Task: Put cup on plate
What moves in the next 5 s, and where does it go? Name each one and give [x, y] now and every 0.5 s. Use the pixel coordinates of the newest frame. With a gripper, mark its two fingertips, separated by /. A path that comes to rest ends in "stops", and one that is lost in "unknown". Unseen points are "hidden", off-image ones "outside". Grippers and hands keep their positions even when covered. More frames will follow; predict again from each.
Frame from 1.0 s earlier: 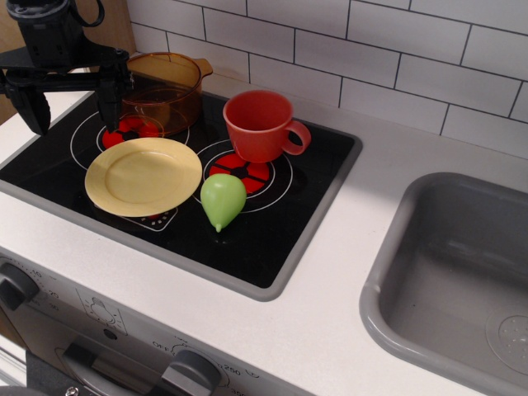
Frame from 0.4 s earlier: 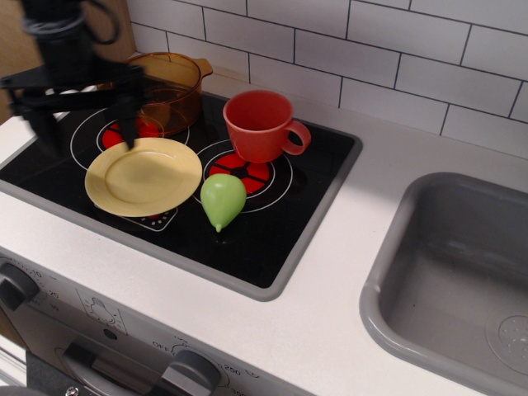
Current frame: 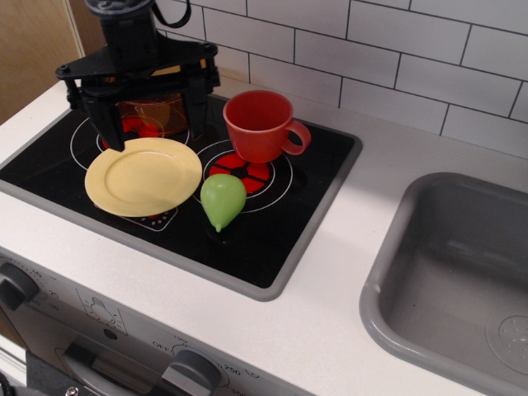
red cup: [264, 126] [264, 126] [264, 126] [264, 126] [264, 126] [260, 124] [253, 120] [229, 107] [168, 106] [122, 112] [117, 127]
black robot gripper: [120, 151]/[196, 138] [215, 169]/[284, 146] [276, 175]/[335, 141] [284, 170]/[333, 136] [284, 164]/[322, 130] [293, 158]/[316, 139] [293, 157]/[309, 145] [269, 142]/[287, 131] [200, 136]/[222, 124] [152, 144]/[174, 132] [146, 161]/[168, 149]

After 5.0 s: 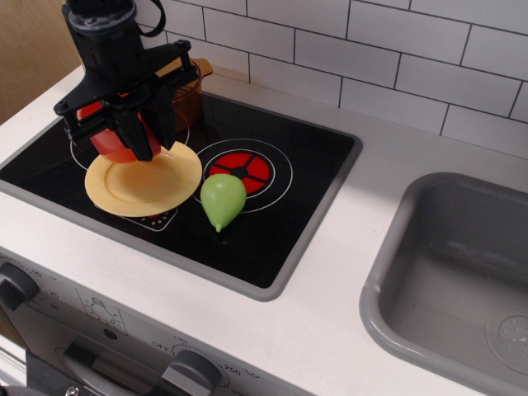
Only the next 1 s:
red cup: [117, 127] [133, 134] [151, 144]
black robot gripper: [146, 161]/[168, 149] [146, 167]/[183, 143] [138, 173]/[200, 130]

